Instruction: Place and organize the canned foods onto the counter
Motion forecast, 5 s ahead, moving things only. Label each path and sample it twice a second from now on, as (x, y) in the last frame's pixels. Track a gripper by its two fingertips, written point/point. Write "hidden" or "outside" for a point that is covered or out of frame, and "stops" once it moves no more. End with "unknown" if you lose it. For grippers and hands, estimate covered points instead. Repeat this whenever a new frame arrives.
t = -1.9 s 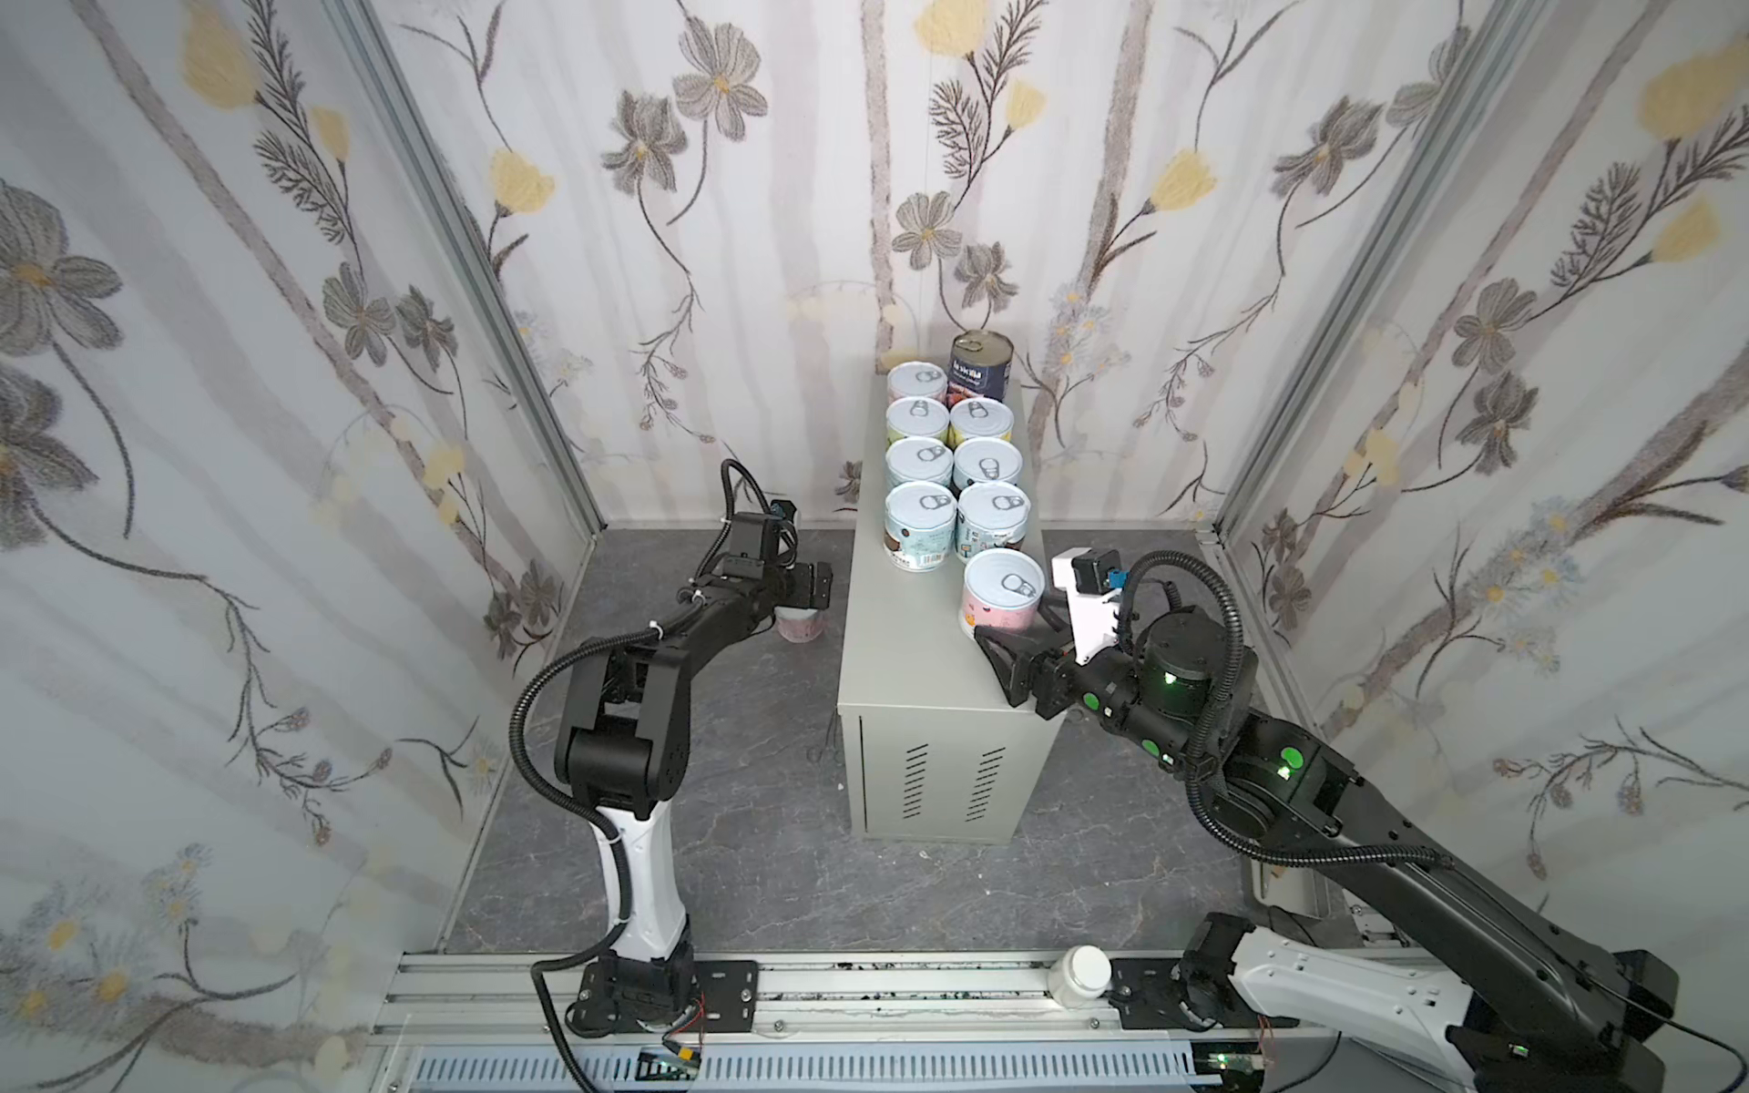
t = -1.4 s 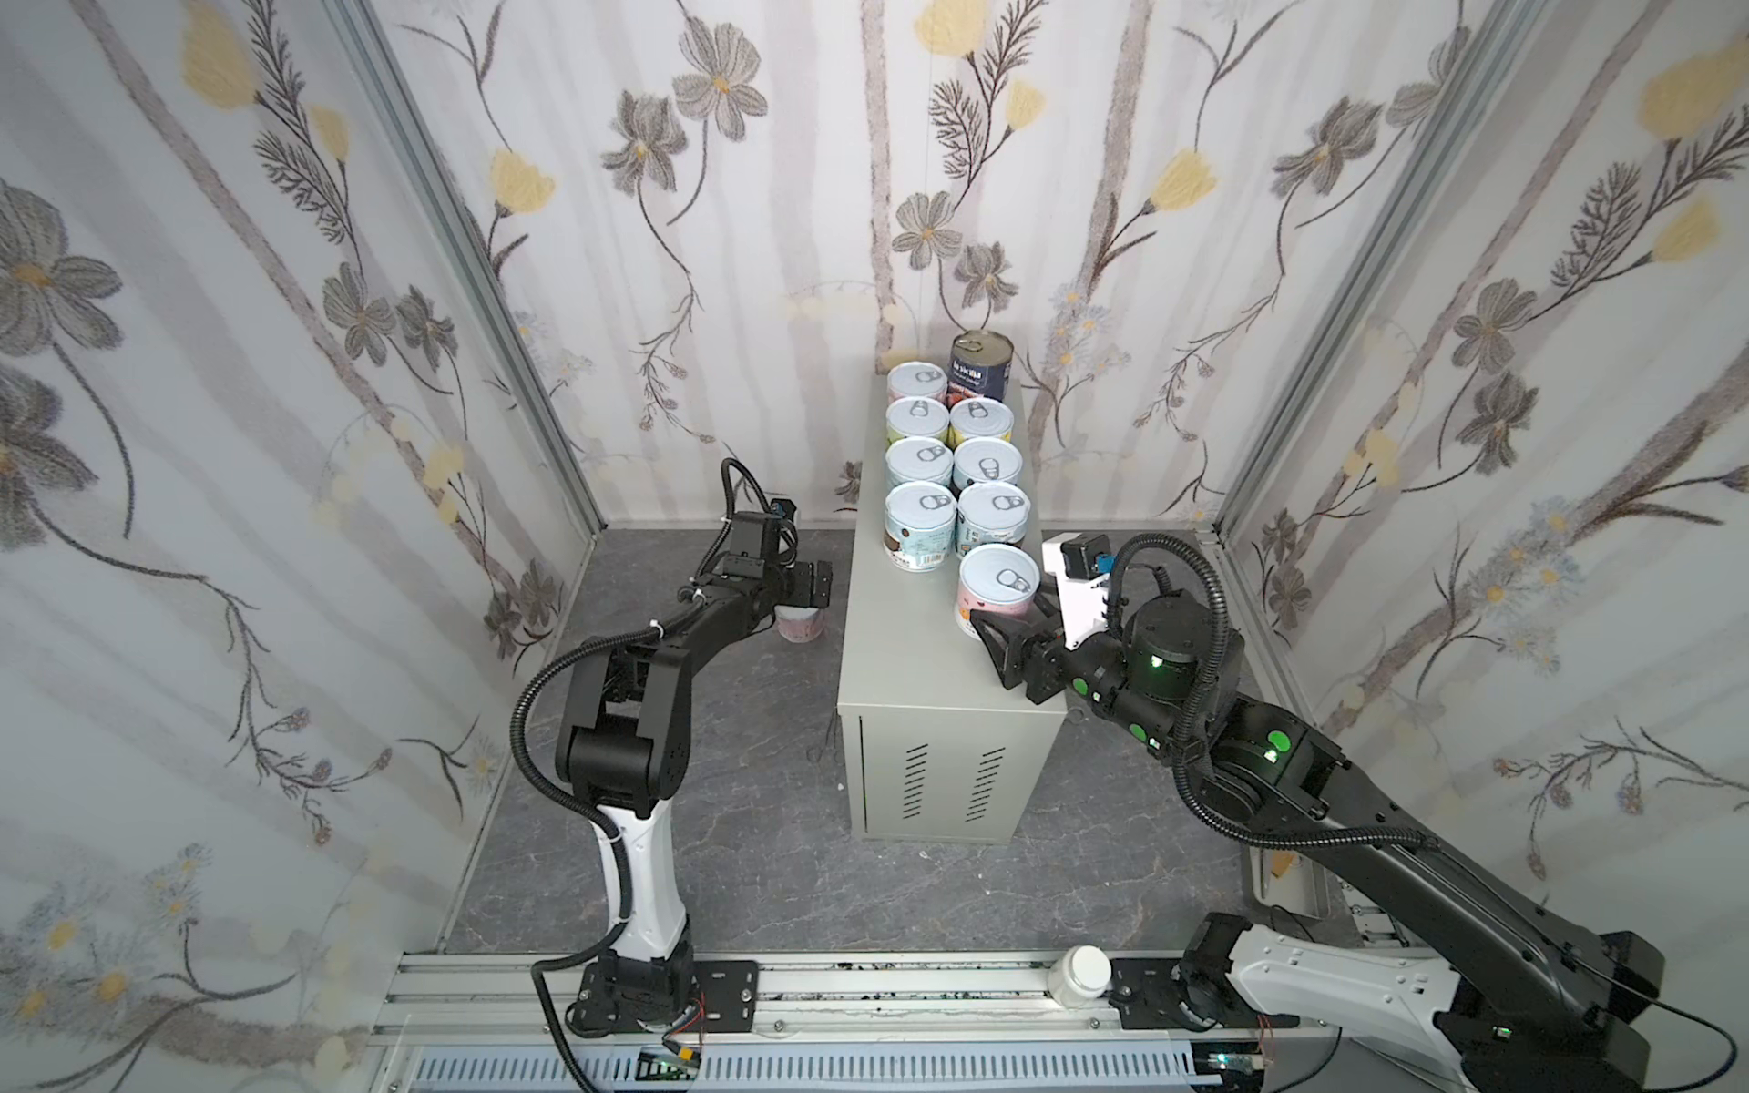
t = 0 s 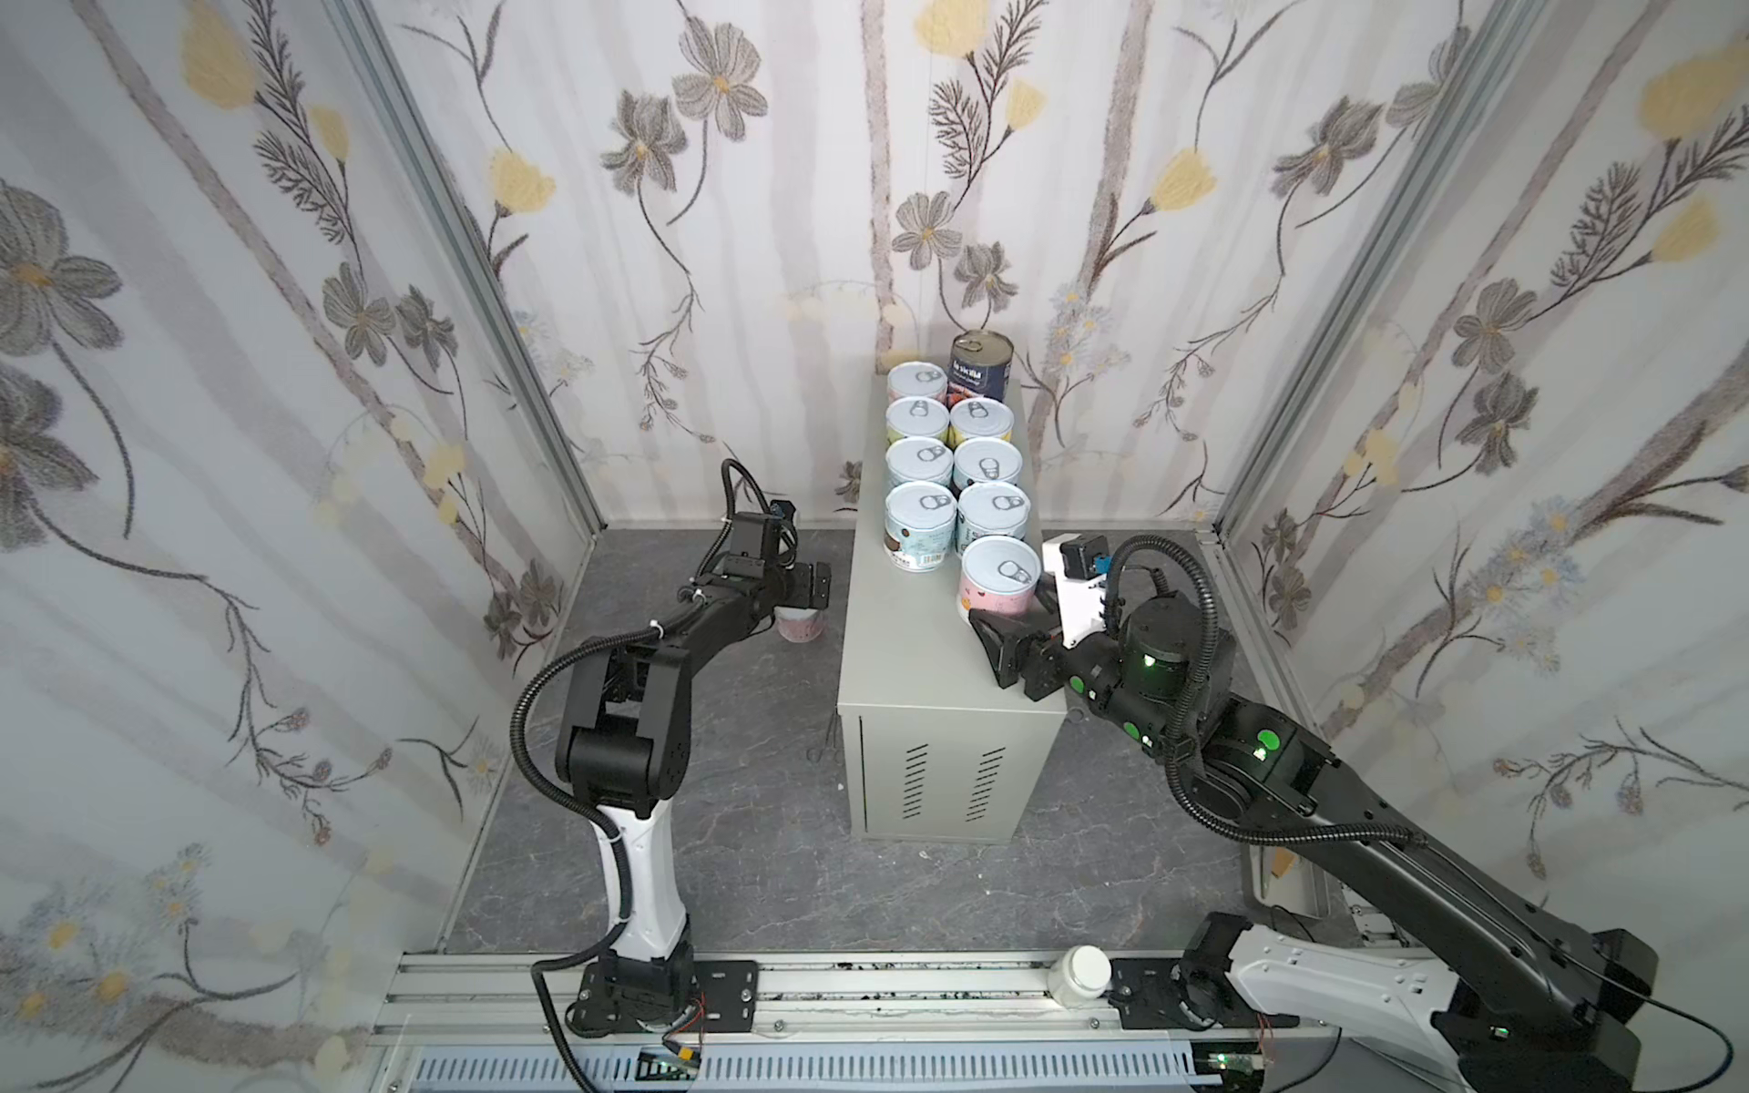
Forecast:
pink can with pull-tab lid: (798, 615) (798, 615) (798, 615) (798, 615) (798, 615) (787, 624) (772, 582) (757, 527) (809, 555) (861, 582) (905, 598)
robot's left gripper: (771, 573)/(828, 579) (768, 581)/(825, 586) (770, 593)/(827, 595) (776, 606)/(828, 607) (781, 607)/(824, 609) (769, 621)/(812, 623) (738, 547)/(788, 550) (729, 516)/(785, 521) (757, 544)/(811, 557) (838, 563)/(890, 587) (889, 577)/(944, 609)
robot's right gripper: (972, 614)/(1032, 586) (982, 620)/(1054, 586) (1034, 608)/(1111, 581) (1056, 597)/(1132, 575) (1055, 596)/(1130, 574) (1076, 554)/(1161, 526) (1071, 524)/(1159, 493) (1057, 496)/(1131, 459) (1035, 523)/(1093, 477) (1029, 545)/(1079, 485) (1035, 568)/(1091, 499)

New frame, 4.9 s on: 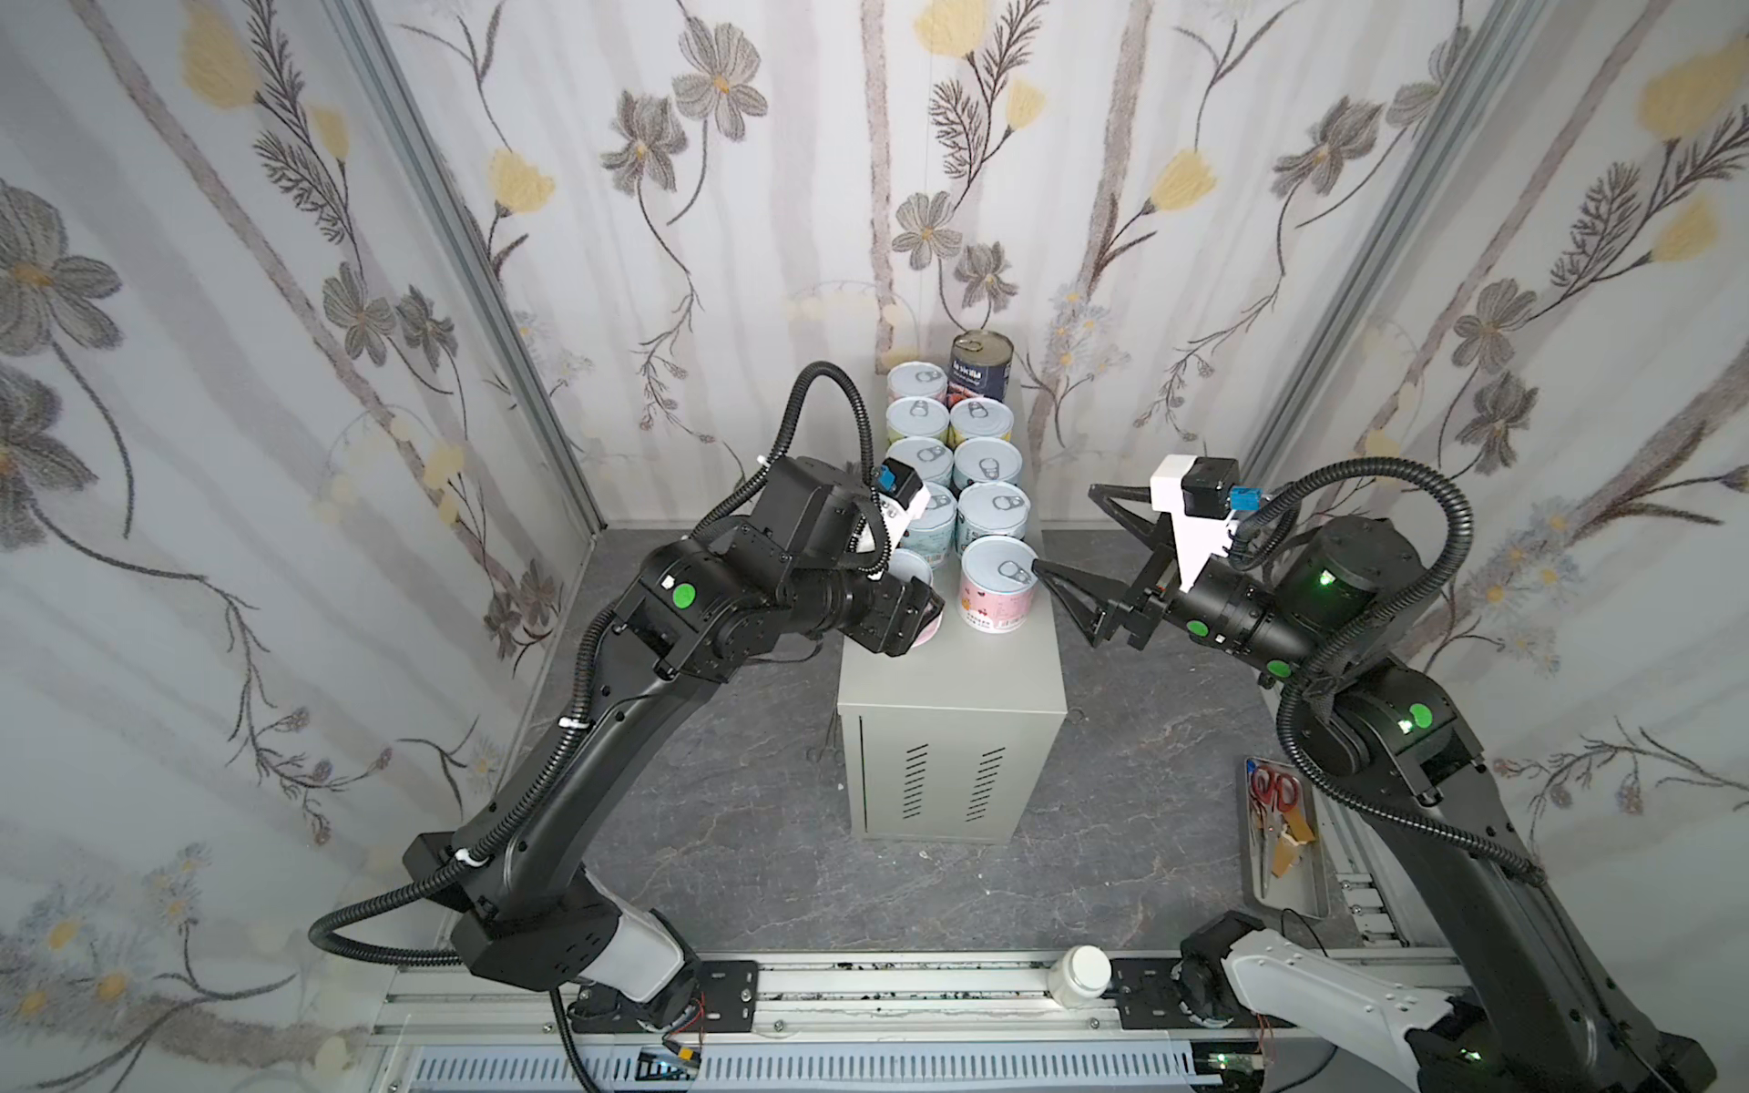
robot's left gripper: (887, 579)/(940, 611) (886, 572)/(949, 608) (857, 553)/(935, 601) (803, 569)/(882, 624) (838, 584)/(894, 641) (863, 579)/(910, 632) (875, 576)/(914, 621) (883, 574)/(919, 618) stops
robot's right gripper: (1034, 563)/(1089, 494) (1032, 577)/(1088, 509) (1028, 605)/(1082, 535) (1028, 621)/(1081, 549) (1000, 630)/(1047, 571) (995, 623)/(1036, 570) (990, 616)/(1029, 566) stops

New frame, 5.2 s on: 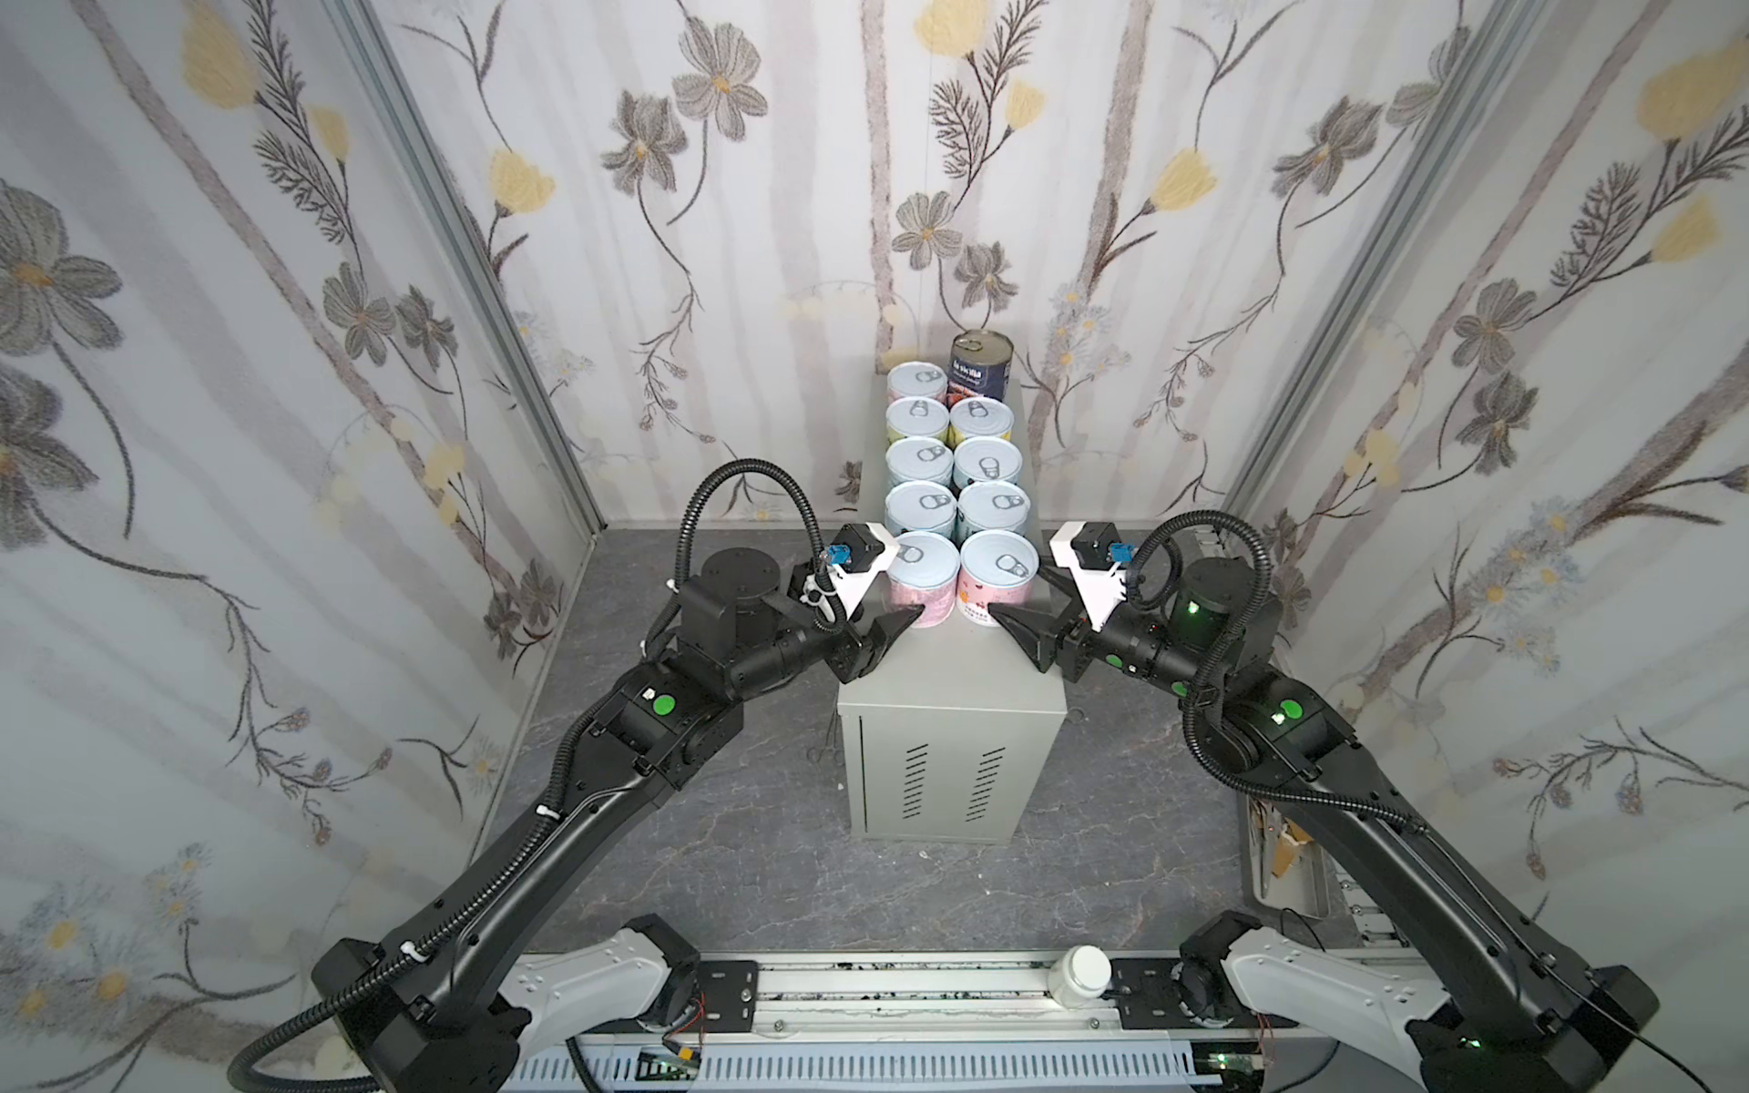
robot's left gripper: (888, 568)/(923, 610) (890, 567)/(924, 608) (889, 567)/(924, 608) (891, 569)/(925, 609) (888, 568)/(926, 613) (890, 567)/(926, 608) (888, 564)/(929, 612) (870, 556)/(924, 615) (844, 532)/(912, 599) (786, 511)/(871, 569) (651, 558)/(739, 559)
robot's right gripper: (989, 609)/(1025, 565) (989, 608)/(1026, 564) (987, 609)/(1025, 564) (987, 611)/(1026, 566) (985, 611)/(1023, 567) (986, 611)/(1023, 566) (983, 614)/(1026, 563) (980, 620)/(1031, 560) (1002, 617)/(1057, 552) (1060, 573)/(1138, 522) (1168, 561)/(1256, 566)

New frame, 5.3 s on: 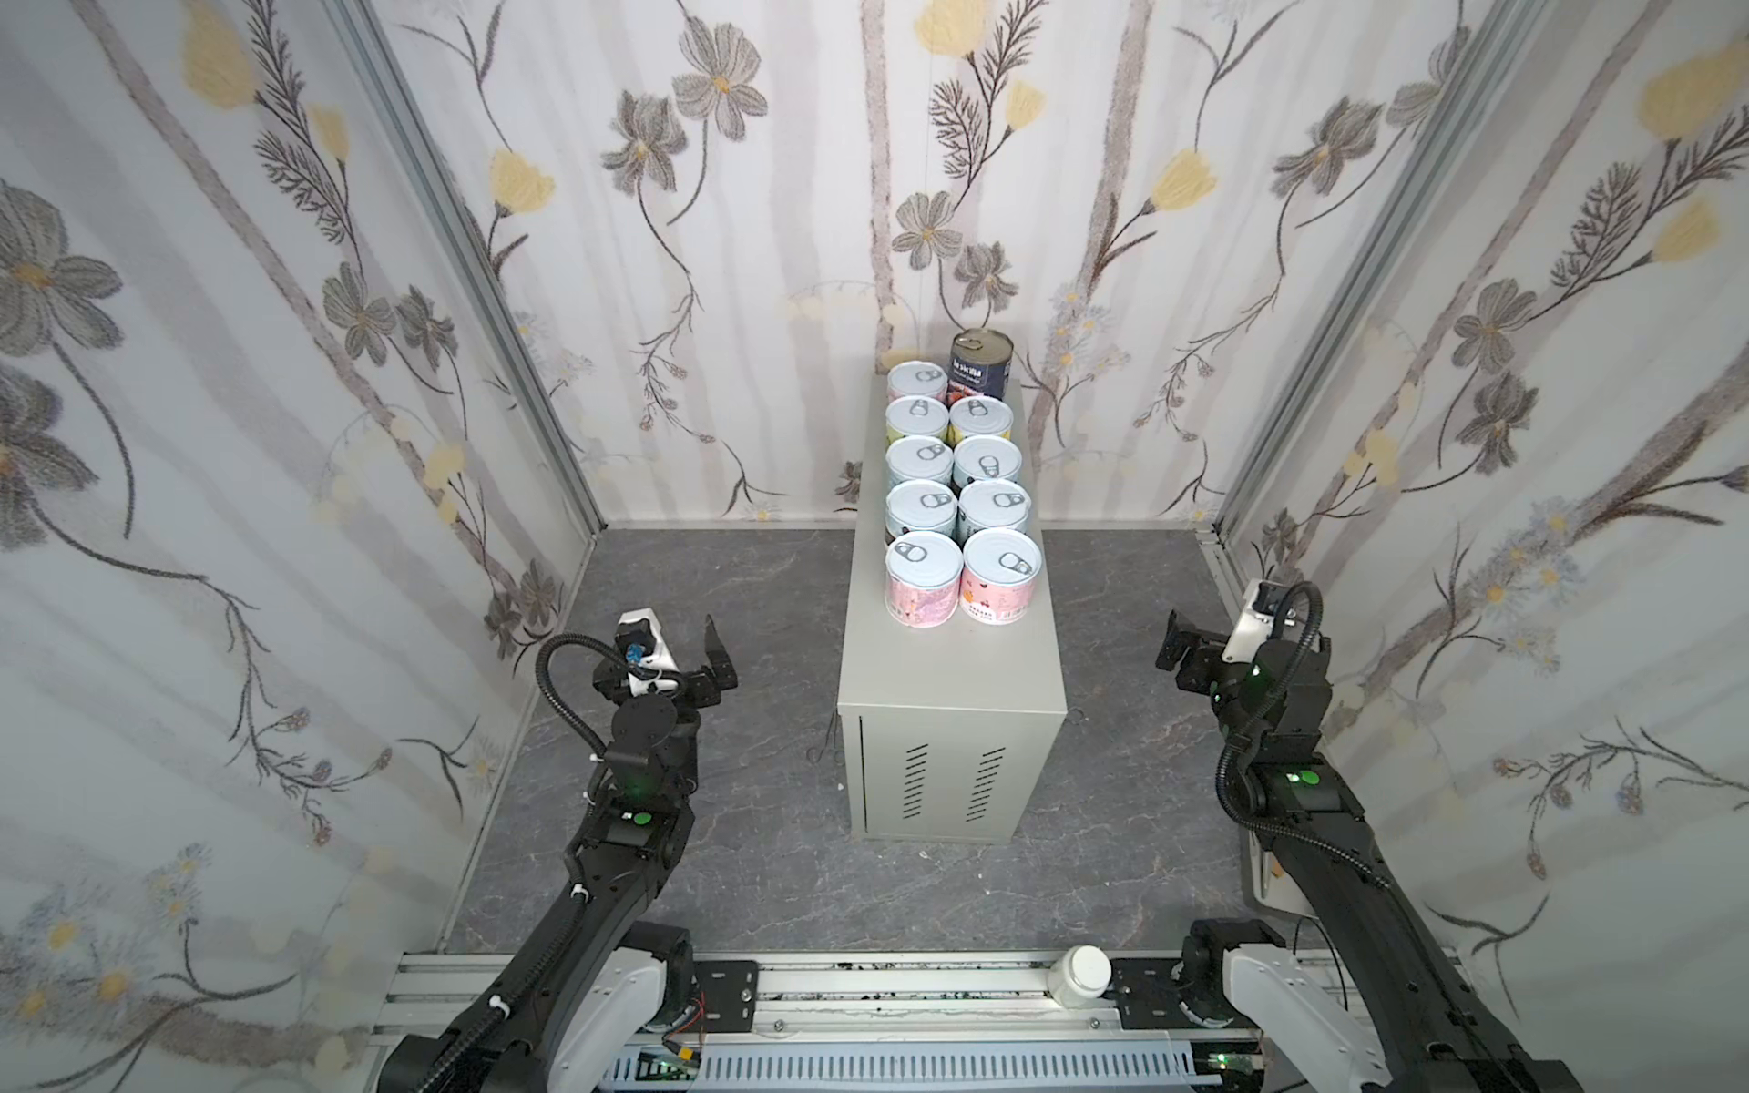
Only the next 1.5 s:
robot's left gripper: (624, 639)/(704, 621) (620, 687)/(693, 663) (641, 695)/(711, 677) (643, 667)/(712, 650)
robot's right gripper: (1172, 613)/(1250, 629) (1157, 661)/(1231, 677) (1157, 672)/(1229, 690) (1147, 663)/(1217, 678)

